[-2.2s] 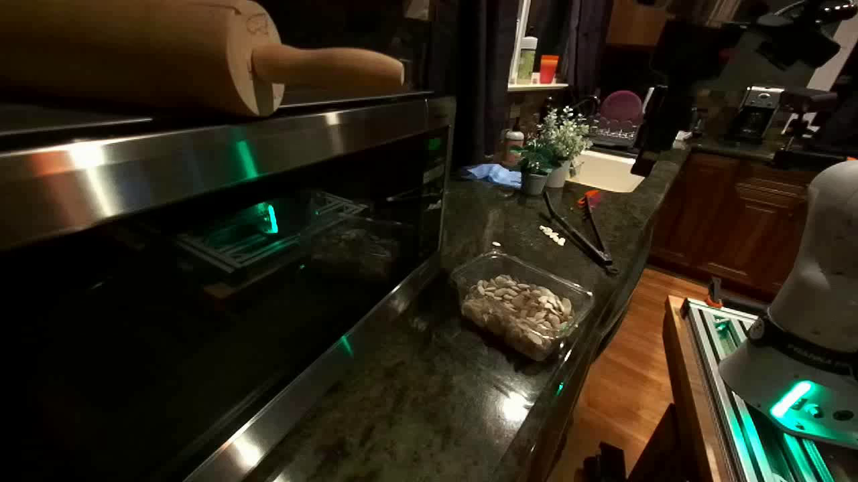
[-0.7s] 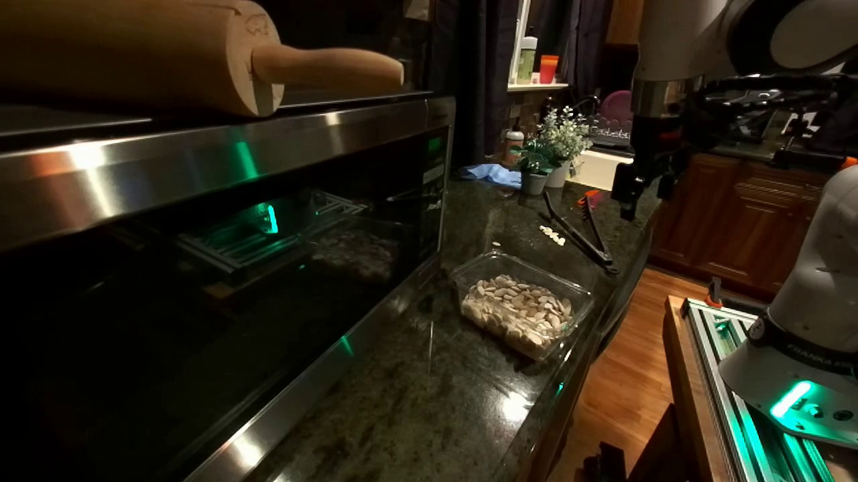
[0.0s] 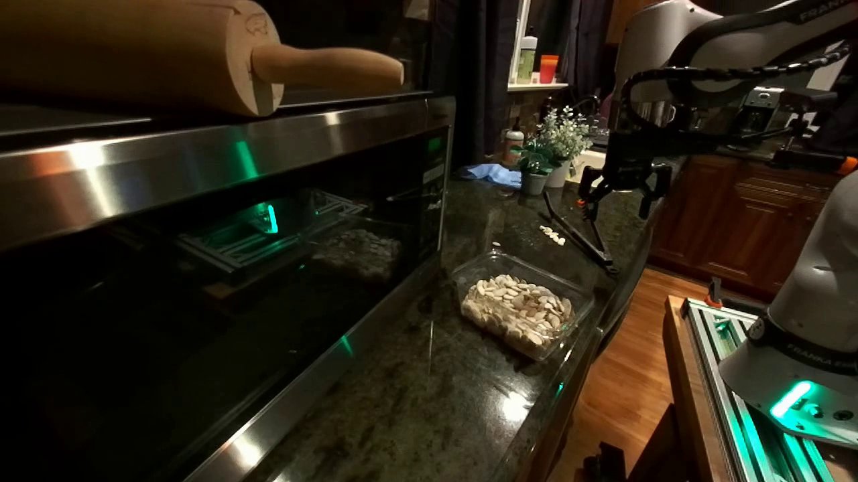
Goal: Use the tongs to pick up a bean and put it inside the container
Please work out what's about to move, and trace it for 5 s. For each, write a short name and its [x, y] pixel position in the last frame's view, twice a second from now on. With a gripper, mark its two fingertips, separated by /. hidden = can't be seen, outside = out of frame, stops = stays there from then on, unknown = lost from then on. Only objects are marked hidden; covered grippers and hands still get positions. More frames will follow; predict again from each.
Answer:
gripper: [640, 217]/[595, 220] [605, 226]/[563, 221] [606, 226]/[566, 224] [606, 227]/[567, 225] [605, 235]/[566, 232] [597, 239]/[568, 237] [587, 238]/[573, 236] [585, 235]/[571, 233] [587, 227]/[572, 225] [594, 229]/[579, 229] [593, 232]/[578, 233]

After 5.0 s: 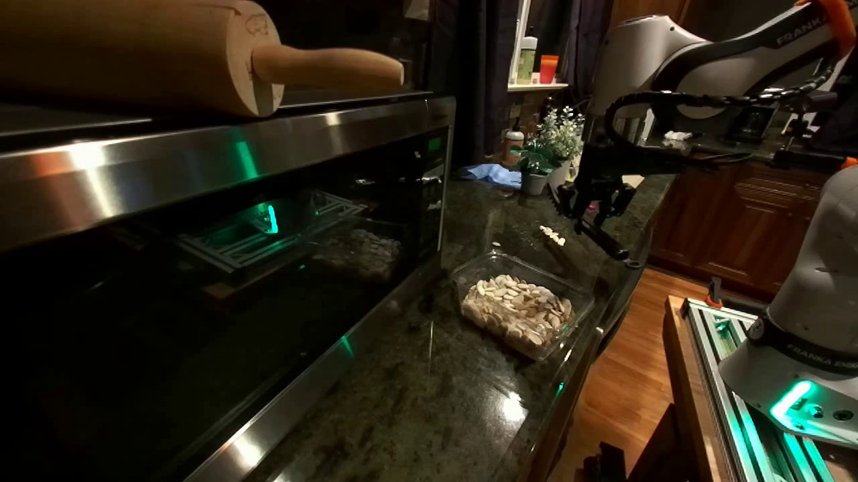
black and steel tongs: [594, 229] [595, 236] [596, 243] [595, 243] [592, 241] [590, 254] [590, 261] stops
gripper: [593, 232]/[578, 233] [596, 242]/[581, 243] [597, 246]/[583, 248] [598, 246]/[582, 248] [600, 246]/[579, 248] [606, 245]/[575, 248] [609, 243]/[572, 247] [616, 243]/[574, 249] [618, 245]/[575, 251] [618, 250]/[574, 255] [600, 258]/[560, 259]

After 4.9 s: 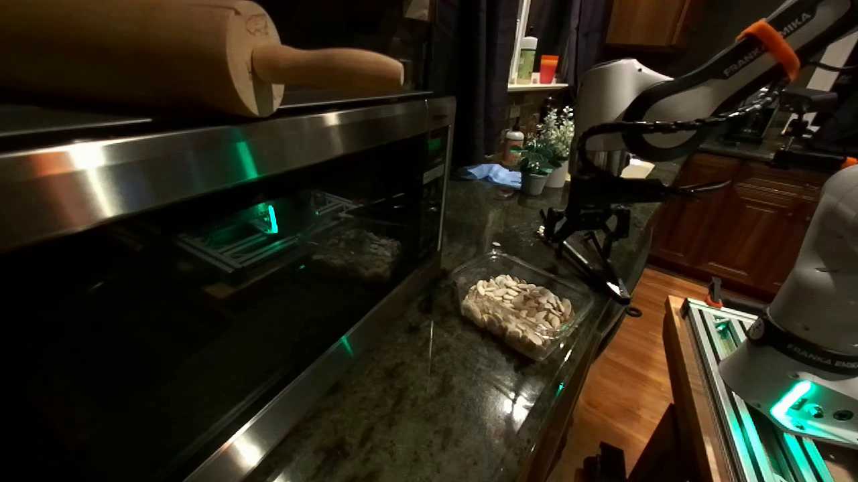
black and steel tongs: [590, 261] [589, 261] [584, 263] [577, 264] [571, 264] stops
gripper: [603, 256]/[560, 258] [582, 264]/[563, 264] [574, 265]/[568, 266] [569, 266]/[563, 267] [559, 267]/[554, 267] [559, 266]/[554, 267] [561, 262]/[555, 262] [573, 250]/[546, 253] [599, 237]/[559, 243] stops

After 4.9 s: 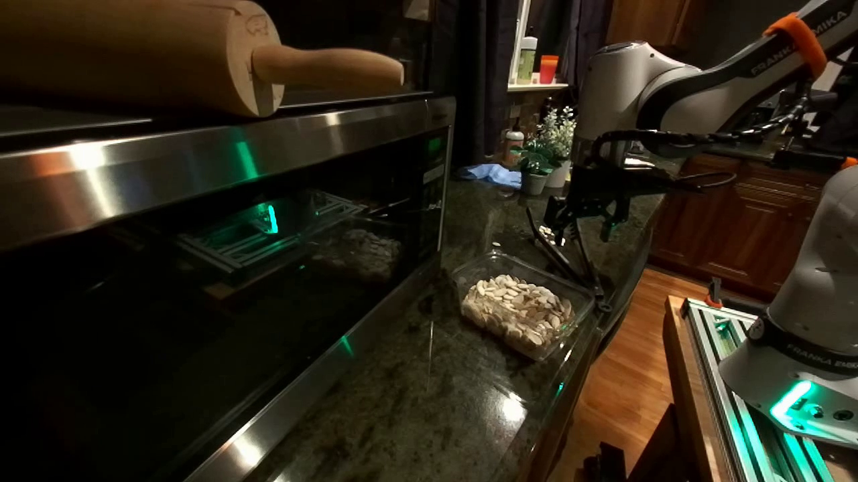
gripper: [602, 239]/[560, 244] [603, 241]/[560, 245] [609, 247]/[565, 251] [609, 256]/[565, 260] [598, 258]/[554, 260] [597, 262]/[553, 264] [597, 261]/[554, 262] [591, 261]/[549, 261] [588, 260]/[548, 260] [582, 260]/[549, 260] [577, 260]/[553, 259]

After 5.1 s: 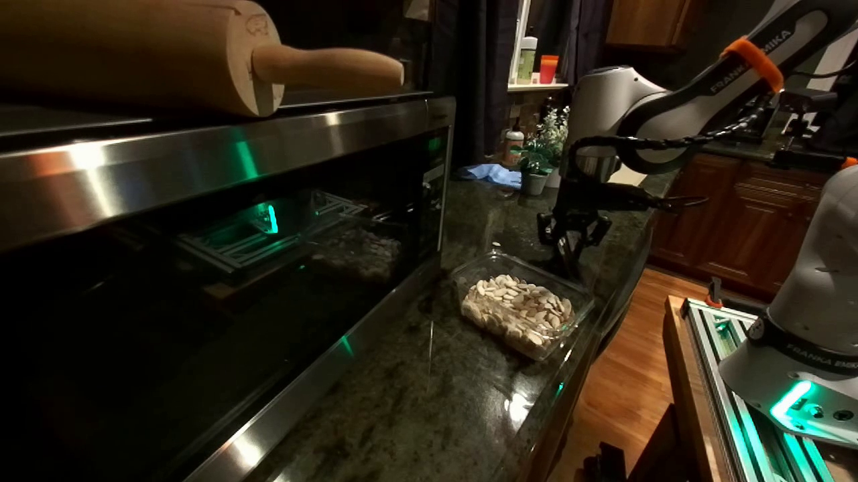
gripper: [574, 260]/[555, 259] [577, 259]/[556, 259] [589, 254]/[548, 254] [587, 246]/[547, 247] [584, 240]/[544, 240] [580, 241]/[545, 240] [571, 241]/[553, 241] [567, 241]/[555, 241] [567, 242]/[555, 241] [574, 242]/[562, 242] [582, 242]/[569, 242]

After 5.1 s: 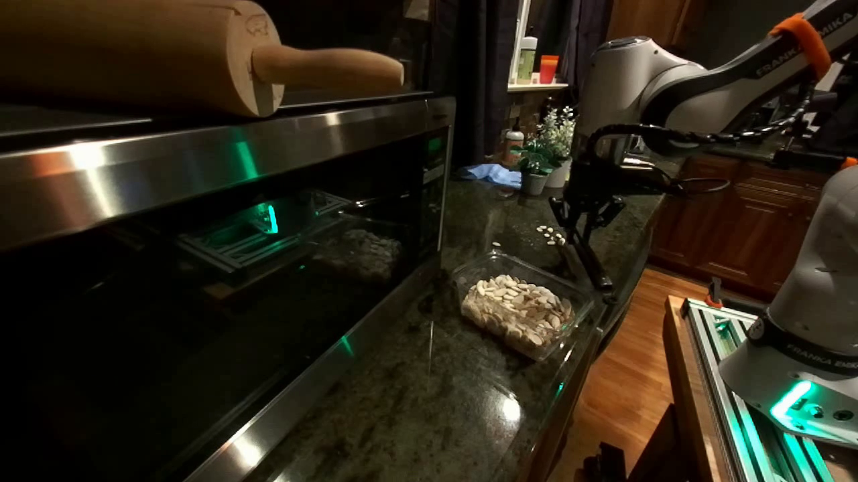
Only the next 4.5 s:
black and steel tongs: [583, 250] [619, 244] [655, 238] [677, 239] [656, 237] [639, 242] [624, 248] [610, 254] [602, 260] [594, 264]
gripper: [583, 241]/[570, 241] [608, 226]/[594, 226] [621, 218]/[608, 221] [630, 224]/[623, 230] [616, 229]/[615, 238] [601, 238]/[606, 249] [590, 247]/[600, 258] [577, 255]/[587, 266] [571, 261]/[580, 272] [569, 262]/[578, 272]

